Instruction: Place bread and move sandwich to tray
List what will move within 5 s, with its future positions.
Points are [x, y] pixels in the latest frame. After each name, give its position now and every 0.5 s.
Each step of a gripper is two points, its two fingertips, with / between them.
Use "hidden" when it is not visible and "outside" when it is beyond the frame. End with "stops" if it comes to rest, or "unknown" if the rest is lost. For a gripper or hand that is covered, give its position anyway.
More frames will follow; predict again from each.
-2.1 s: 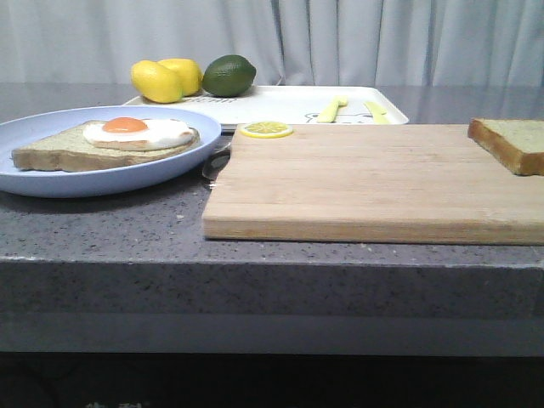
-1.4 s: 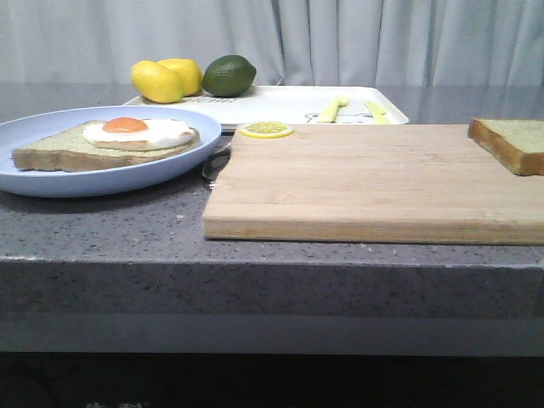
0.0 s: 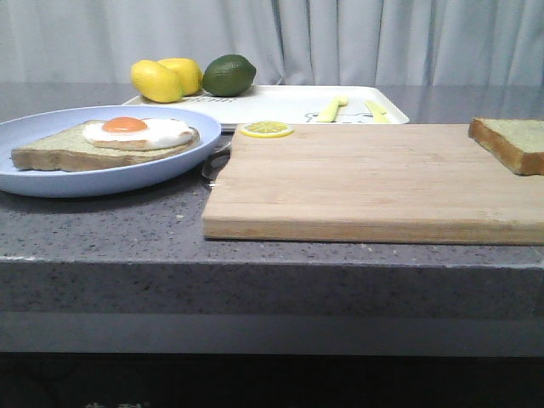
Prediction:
plain bread slice: [520, 146] [520, 146] [520, 146] [520, 146] [520, 146] [503, 136] [428, 82] [352, 28] [223, 47] [95, 102] [85, 118]
right gripper: outside outside outside outside outside outside outside outside outside [159, 45]/[171, 56] [154, 75]/[170, 95]

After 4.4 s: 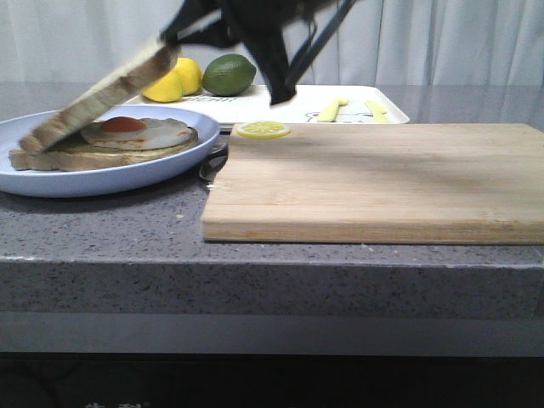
plain bread slice: [99, 98] [85, 118] [85, 118] [85, 118] [85, 118] [85, 118] [85, 118] [85, 118] [74, 118] [63, 108] [70, 23]
light blue plate: [99, 152] [99, 152] [99, 152] [99, 152] [99, 152] [99, 152] [99, 152] [98, 152] [86, 153] [72, 145] [78, 64]
bread slice with fried egg: [105, 147] [103, 147] [103, 147] [103, 147] [103, 147] [103, 147] [103, 147] [103, 147] [90, 148] [78, 141] [83, 57]
right gripper: [161, 36]/[172, 44] [154, 74]/[170, 94] outside outside outside outside outside outside outside outside outside

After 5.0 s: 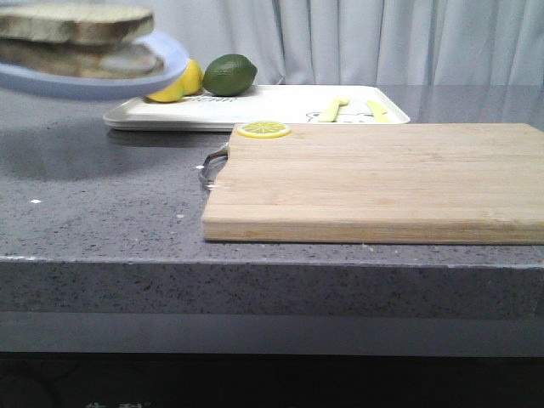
plain bread slice: [68, 23] [177, 6] [201, 32] [224, 58] [242, 78] stops
light blue plate: [76, 65] [186, 36] [207, 59] [229, 82] [246, 100] stops
bread slice with fried egg: [81, 58] [192, 28] [213, 52] [234, 75] [250, 93] stops
left gripper: outside [115, 23]/[104, 31] [140, 48]/[129, 57] [165, 73]/[154, 83] [184, 93]/[173, 104] outside outside outside outside outside outside

